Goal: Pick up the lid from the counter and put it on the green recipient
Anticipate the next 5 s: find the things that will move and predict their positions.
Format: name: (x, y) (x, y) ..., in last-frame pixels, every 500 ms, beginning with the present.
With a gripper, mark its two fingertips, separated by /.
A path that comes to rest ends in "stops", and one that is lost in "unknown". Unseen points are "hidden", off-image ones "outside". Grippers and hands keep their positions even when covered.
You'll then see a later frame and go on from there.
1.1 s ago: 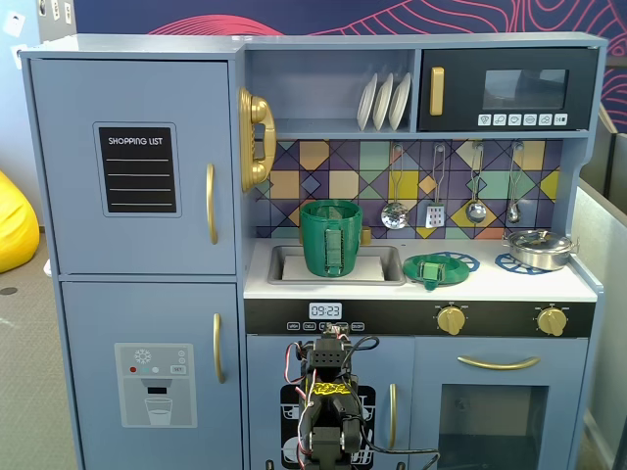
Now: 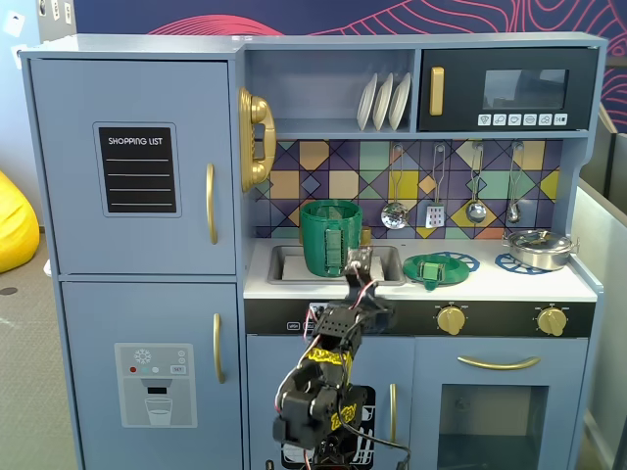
green plastic lid: (436, 269) (436, 269) (436, 269) (437, 268) (431, 256) (393, 209) (347, 191) (332, 201) (330, 203) (330, 207) (332, 209)
black robot gripper: (372, 304)/(377, 305) (411, 278)/(427, 278) (422, 272)/(444, 268) (426, 271)/(446, 269) (420, 259)/(436, 259) (383, 212)/(399, 213) (338, 194)/(355, 194) (326, 203)/(344, 203) (325, 205)/(343, 205) (325, 209)/(343, 209) (325, 208)/(353, 204)

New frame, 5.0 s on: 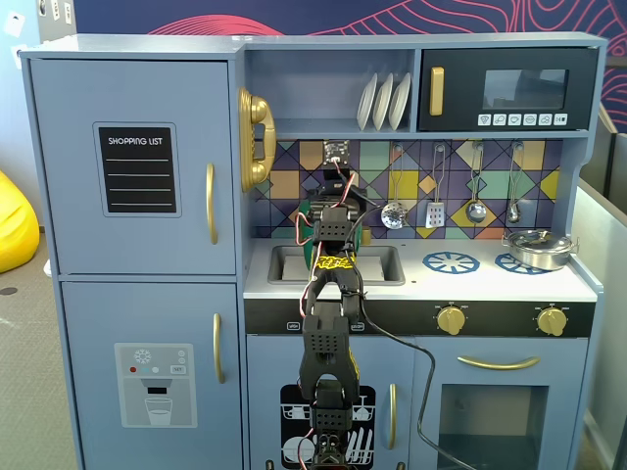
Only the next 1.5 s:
black robot gripper: (325, 208)/(353, 204) (326, 248)/(345, 246) (331, 332)/(336, 332) (329, 341)/(333, 341)

